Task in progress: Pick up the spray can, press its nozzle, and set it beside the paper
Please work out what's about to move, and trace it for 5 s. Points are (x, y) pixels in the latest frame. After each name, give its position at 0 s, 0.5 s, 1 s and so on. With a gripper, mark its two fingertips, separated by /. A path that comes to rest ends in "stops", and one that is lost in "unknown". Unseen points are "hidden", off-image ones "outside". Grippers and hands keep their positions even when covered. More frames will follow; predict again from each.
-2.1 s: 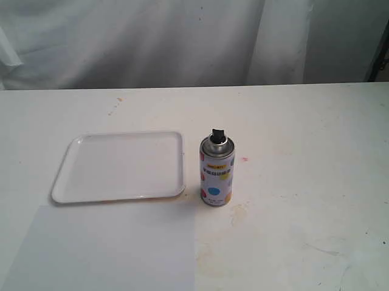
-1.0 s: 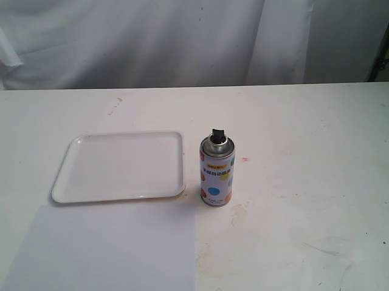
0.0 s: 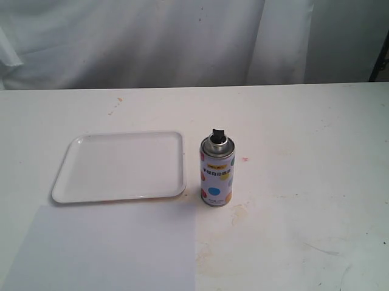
robot's right gripper: outside outside (338, 34)/(338, 34) (293, 125)/(293, 125) (266, 172)/(266, 172) (254, 172)/(275, 155) (220, 193)/(240, 169) (213, 178)/(235, 155) (205, 174)/(230, 152) (204, 172)/(230, 151) (209, 175)/(236, 154)

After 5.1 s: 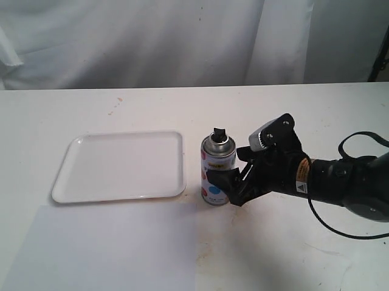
spray can with colorful dots: (218, 169) (218, 168) (217, 167) (212, 166) (190, 165) (170, 176) (157, 199) (152, 209) stops
robot's right gripper: (210, 176)/(236, 154) (201, 172)/(226, 152) (191, 170)/(214, 152) (195, 164)/(215, 149) (176, 143)/(197, 120) (138, 181)/(160, 147) (143, 210)/(161, 173) (135, 216)/(153, 178) stops

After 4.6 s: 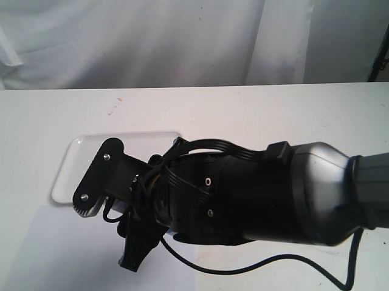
spray can with colorful dots: (151, 210) (151, 211) (152, 211) (153, 212) (154, 213) (158, 216) (164, 222) (175, 235) (180, 239) (179, 236) (179, 236)
robot's left gripper: outside outside outside outside (30, 144)/(30, 144) (53, 132)/(53, 132) (72, 146)/(72, 146) (83, 182)/(83, 182) (93, 202)/(93, 202) (104, 211)/(104, 211) (108, 211)/(108, 211)
robot's right gripper: (134, 217)/(151, 178) (135, 218)/(152, 179) (136, 218)/(151, 179) (138, 218)/(153, 179) (140, 219)/(154, 179) (142, 220)/(155, 180) (152, 227)/(162, 186) (166, 246)/(172, 203) (171, 249)/(177, 206) (168, 246)/(174, 204) (168, 246)/(174, 204)

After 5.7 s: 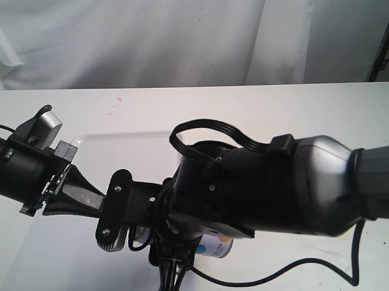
spray can with colorful dots: (179, 236) (182, 236) (182, 236) (181, 235) (180, 233) (202, 171) (214, 116) (198, 109) (177, 113) (156, 117) (147, 125)
robot's left gripper: (110, 209)/(110, 209) (123, 216)/(123, 216) (124, 215)/(124, 215) (124, 215)/(124, 215) (109, 199)/(109, 199) (33, 152)/(33, 152) outside outside outside outside outside
robot's right gripper: (168, 246)/(174, 204) (171, 248)/(177, 205) (171, 248)/(177, 205) (171, 248)/(177, 205) (168, 247)/(174, 204) (184, 184)/(204, 152) (189, 115)/(220, 96) (179, 105)/(208, 91) (156, 95)/(183, 81) (132, 117)/(154, 101) (127, 133)/(147, 117)

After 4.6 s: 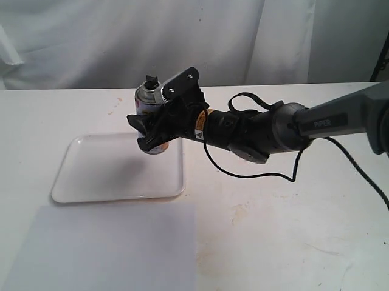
spray can with colorful dots: (152, 118) (147, 128) (148, 136) stops
robot's right gripper: (130, 120)/(151, 104) (127, 138)/(147, 121) (126, 138)/(145, 121) (119, 140)/(143, 120) (113, 106)/(141, 87) (113, 85)/(144, 68) (126, 45)/(144, 39) (161, 21)/(161, 21) outside (341, 37)/(341, 37) (353, 41)/(353, 41)

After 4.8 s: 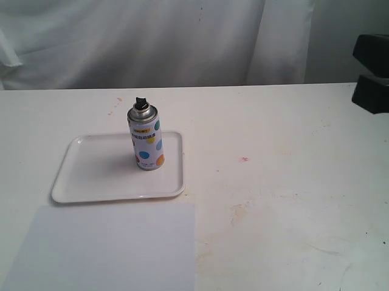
robot's right gripper: (360, 42)/(360, 42) (361, 38)/(361, 38) outside outside outside outside outside outside outside stops

